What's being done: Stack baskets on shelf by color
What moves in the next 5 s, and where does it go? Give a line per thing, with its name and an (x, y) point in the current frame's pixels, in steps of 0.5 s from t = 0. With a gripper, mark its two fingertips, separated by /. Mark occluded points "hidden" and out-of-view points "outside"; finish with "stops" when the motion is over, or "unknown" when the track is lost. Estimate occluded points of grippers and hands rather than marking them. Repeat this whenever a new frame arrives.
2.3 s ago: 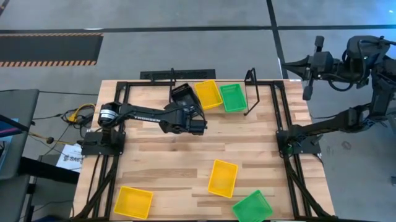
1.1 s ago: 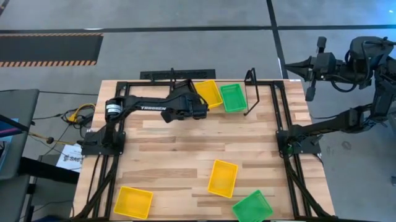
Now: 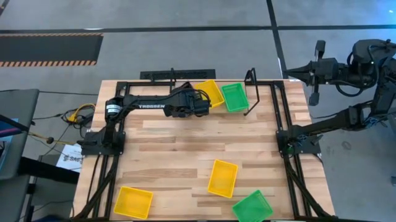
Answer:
robot's left gripper: (180, 101)/(186, 99) (191, 95)/(200, 94) (182, 94)/(191, 97) (167, 99)/(175, 106) (166, 101)/(174, 109) (165, 101)/(174, 108) (167, 102)/(175, 110) (182, 118)/(190, 125) (196, 142)/(203, 149) (202, 153)/(208, 159) (186, 164)/(193, 170)
robot's right gripper: (282, 73)/(282, 73) (282, 75)/(282, 75) (251, 87)/(251, 87) (194, 108)/(194, 108) (194, 96)/(194, 96) (194, 101)/(194, 101) (204, 96)/(204, 96) (254, 95)/(254, 95) (263, 103)/(263, 103) stops

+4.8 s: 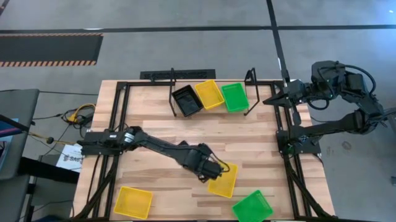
yellow plastic basket: (134, 202) (134, 202) (134, 202) (134, 202) (134, 202) (134, 202) (134, 202) (135, 201) (135, 200) (146, 196) (174, 142)
robot's left gripper: (192, 158)/(198, 165) (169, 173)/(176, 180) (166, 187)/(171, 196) (176, 187)/(181, 196) (158, 180)/(159, 189) (141, 184)/(142, 191) (142, 194)/(143, 202) (145, 185)/(146, 192) (144, 182)/(145, 189) (150, 183)/(150, 183) (173, 127)/(173, 127)
robot's right gripper: (263, 103)/(263, 103) (258, 102)/(258, 101) (244, 99)/(244, 99) (239, 101)/(239, 100) (248, 100)/(248, 99) (249, 99)/(249, 99) (248, 99)/(248, 99) (247, 105)/(247, 105) (247, 109)/(247, 109) (247, 108)/(247, 108) (243, 104)/(243, 104)

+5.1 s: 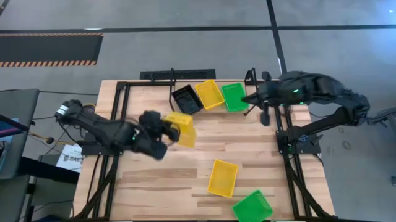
yellow plastic basket: (181, 129) (188, 106) (195, 92) (199, 90) (200, 89) (205, 86) (211, 88) (217, 91) (218, 88) (214, 83) (212, 84)
robot's left gripper: (173, 118)/(173, 118) (181, 88)/(181, 88) (188, 78)/(188, 78) (193, 78)/(193, 78) (194, 83)/(194, 83) (199, 79)/(199, 79) (203, 80)/(209, 88) (198, 105)/(196, 117) (177, 119)/(182, 129) (171, 113)/(178, 122) (168, 109)/(176, 116)
robot's right gripper: (242, 101)/(242, 101) (217, 101)/(217, 100) (208, 100)/(211, 95) (203, 95)/(211, 86) (210, 82)/(214, 79) (217, 80)/(217, 79) (218, 82)/(218, 82) (221, 87)/(221, 87) (220, 74)/(220, 74) (215, 74)/(215, 74) (209, 78)/(209, 78)

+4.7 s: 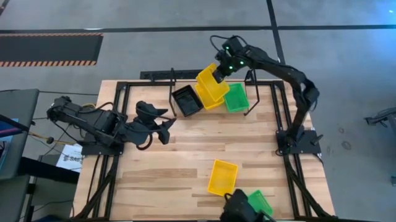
yellow plastic basket: (212, 83) (211, 85) (211, 87) (210, 91) (209, 93) (211, 93) (211, 94) (211, 96) stops
robot's right gripper: (212, 75)/(212, 75) (209, 79)/(209, 79) (212, 81)/(212, 81) (212, 85)/(212, 85) (211, 87)/(211, 87) (214, 86)/(214, 86) (214, 90)/(214, 90) (212, 91)/(213, 90) (210, 91)/(214, 88) (205, 78)/(210, 74) (204, 81)/(204, 81)

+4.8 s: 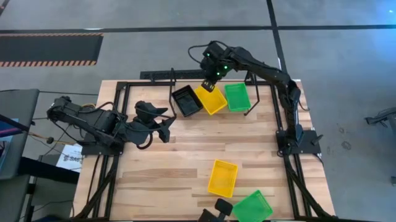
robot's left gripper: (168, 109)/(176, 116) (168, 109)/(176, 116) (168, 109)/(176, 116) (168, 109)/(176, 116) (168, 109)/(176, 116) (168, 109)/(176, 116) (168, 109)/(176, 116) (166, 109)/(174, 116) (172, 118)/(180, 126) (191, 142)/(197, 151) (192, 123)/(200, 130)
robot's right gripper: (206, 81)/(206, 81) (205, 84)/(205, 84) (205, 86)/(205, 86) (203, 88)/(203, 88) (200, 82)/(200, 82) (204, 86)/(204, 86) (202, 85)/(202, 85) (222, 94)/(222, 94) (241, 117)/(241, 116) (246, 118)/(247, 118) (257, 99)/(257, 99)

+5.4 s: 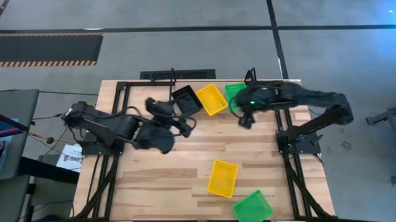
robot's left gripper: (179, 99)/(190, 106) (163, 98)/(174, 107) (167, 104)/(177, 110) (186, 104)/(194, 109) (189, 103)/(196, 107) (190, 107)/(195, 112) (194, 112)/(196, 117) (195, 109)/(196, 115) (190, 111)/(193, 116) (190, 111)/(192, 115) (190, 113)/(190, 113)
robot's right gripper: (237, 106)/(237, 106) (209, 112)/(209, 112) (222, 94)/(222, 94) (247, 96)/(247, 96) (243, 98)/(243, 98) stops

